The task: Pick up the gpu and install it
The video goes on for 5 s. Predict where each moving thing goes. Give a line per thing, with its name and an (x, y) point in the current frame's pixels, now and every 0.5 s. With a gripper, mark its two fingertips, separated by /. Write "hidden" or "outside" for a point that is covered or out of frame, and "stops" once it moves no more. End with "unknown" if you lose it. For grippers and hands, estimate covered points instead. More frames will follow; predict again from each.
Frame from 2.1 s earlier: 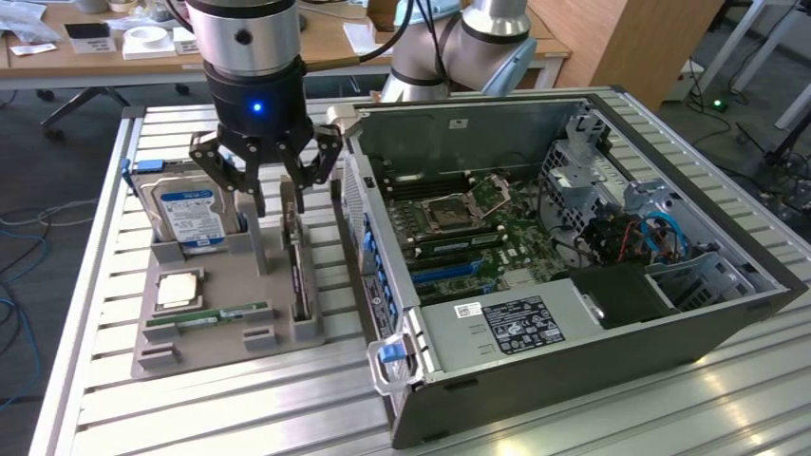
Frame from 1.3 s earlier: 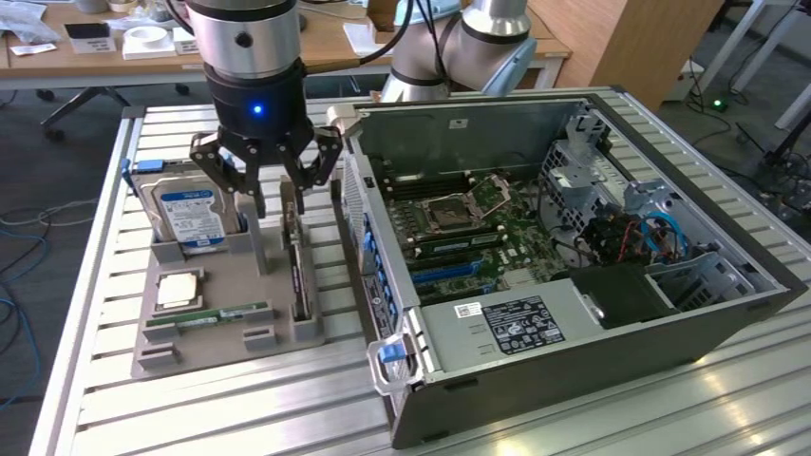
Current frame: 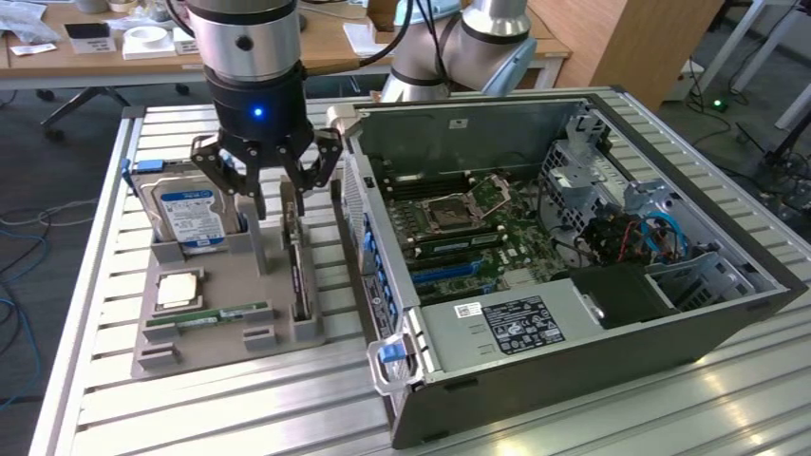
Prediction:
gripper: (300, 211)/(265, 214) (300, 214)/(266, 216) (300, 217)/(266, 220) (301, 220)/(267, 223) (301, 223)/(268, 226) (301, 225)/(268, 228) stops

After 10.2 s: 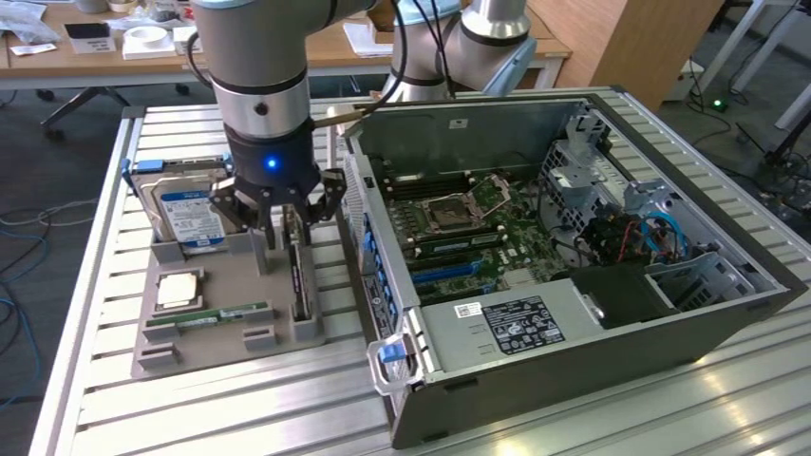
gripper: (307, 239)/(275, 242) (307, 240)/(275, 243) (307, 241)/(275, 244) (307, 242)/(276, 245) (307, 245)/(276, 248) (308, 247)/(276, 250) (308, 250)/(276, 253) (308, 253)/(277, 256) (309, 255)/(277, 258) stops

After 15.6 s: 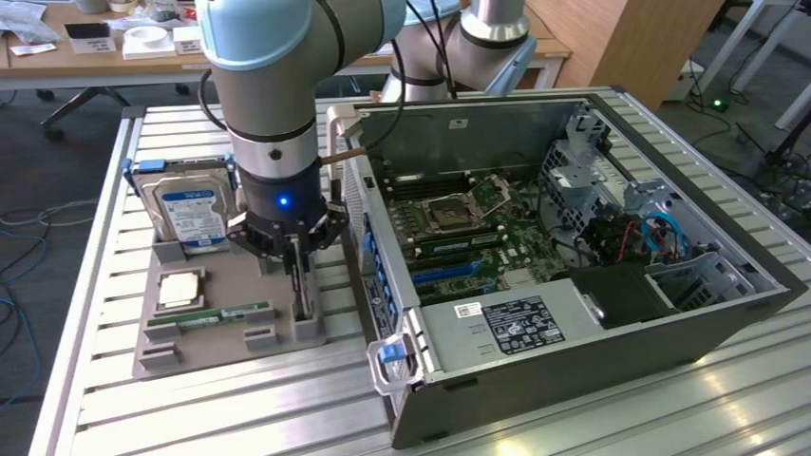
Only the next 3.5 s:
slim black graphics card: (297, 256) (296, 251) (295, 246) (294, 241) (293, 234) (292, 226) (291, 219) (291, 214)
gripper: (304, 264)/(291, 266) (304, 260)/(290, 261) (303, 254)/(289, 256) (302, 248)/(288, 250) (302, 242)/(287, 244) (301, 234)/(286, 236) (300, 228)/(285, 230) (299, 223)/(284, 225)

